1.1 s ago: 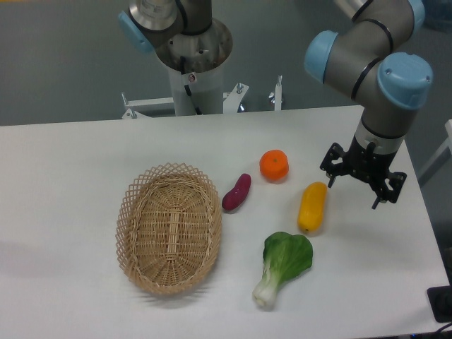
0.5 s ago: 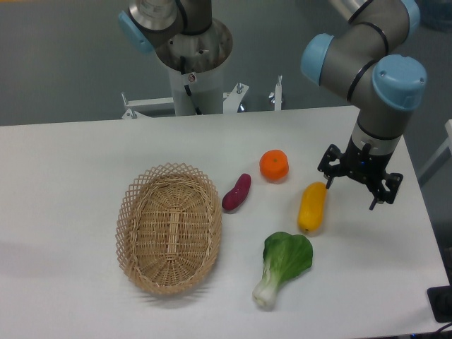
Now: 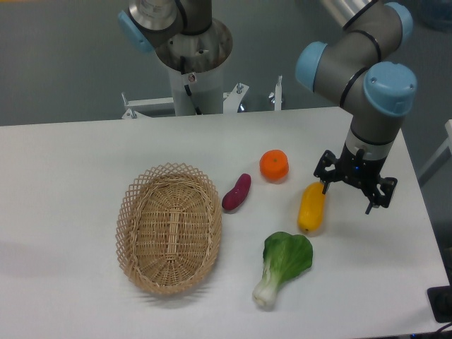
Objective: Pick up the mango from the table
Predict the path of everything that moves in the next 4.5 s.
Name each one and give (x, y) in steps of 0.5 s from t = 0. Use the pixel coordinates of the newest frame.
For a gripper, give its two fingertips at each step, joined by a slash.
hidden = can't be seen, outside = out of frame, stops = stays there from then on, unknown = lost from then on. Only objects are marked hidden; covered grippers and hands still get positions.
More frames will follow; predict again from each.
yellow mango: (312, 207) (312, 207) (312, 207) (312, 207) (316, 208) (317, 208) (324, 211) (313, 211) (298, 207) (291, 206)
gripper: (368, 210)/(328, 191) (355, 223)/(316, 206) (337, 220)/(301, 204) (334, 216)/(300, 201) (329, 219)/(301, 207) (326, 219)/(308, 211) (339, 222)/(318, 215) (325, 223)/(302, 217) (311, 215)/(286, 211) (302, 216)/(277, 211)

